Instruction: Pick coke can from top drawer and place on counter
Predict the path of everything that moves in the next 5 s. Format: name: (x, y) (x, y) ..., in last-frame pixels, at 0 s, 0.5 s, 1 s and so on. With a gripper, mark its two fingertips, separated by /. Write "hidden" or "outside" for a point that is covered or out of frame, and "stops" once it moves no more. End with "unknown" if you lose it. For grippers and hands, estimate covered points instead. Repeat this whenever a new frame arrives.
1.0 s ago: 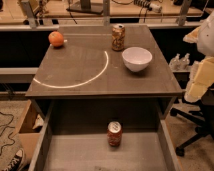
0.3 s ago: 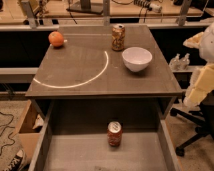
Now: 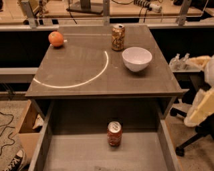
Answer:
red coke can: (115, 134) (115, 134) (115, 134) (115, 134) (115, 134) (115, 134) (115, 134) (113, 135) (109, 137) (108, 140) (109, 140)
robot gripper with yellow fingers: (187, 62)/(187, 123) (182, 90)/(175, 148) (173, 107)/(159, 163) (164, 107)/(149, 161) (158, 108)/(142, 161) (141, 115)/(123, 165) (130, 117)/(113, 166) (120, 120)/(106, 162) (112, 126)/(103, 149) (110, 128)/(103, 147) (111, 127)/(103, 146)

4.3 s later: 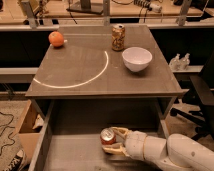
red coke can: (108, 141) (109, 140) (109, 139) (112, 136) (116, 121) (102, 95) (82, 77) (63, 66) (50, 61) (45, 65) (45, 68)
robot gripper with yellow fingers: (110, 128)/(103, 147) (111, 127)/(103, 147) (112, 126)/(103, 146) (114, 122)/(106, 142) (117, 106)/(110, 128) (106, 79)/(95, 102) (85, 61)/(73, 82) (66, 51)/(54, 70) (51, 47)/(41, 65) (46, 52)/(37, 69) (45, 55)/(37, 71)

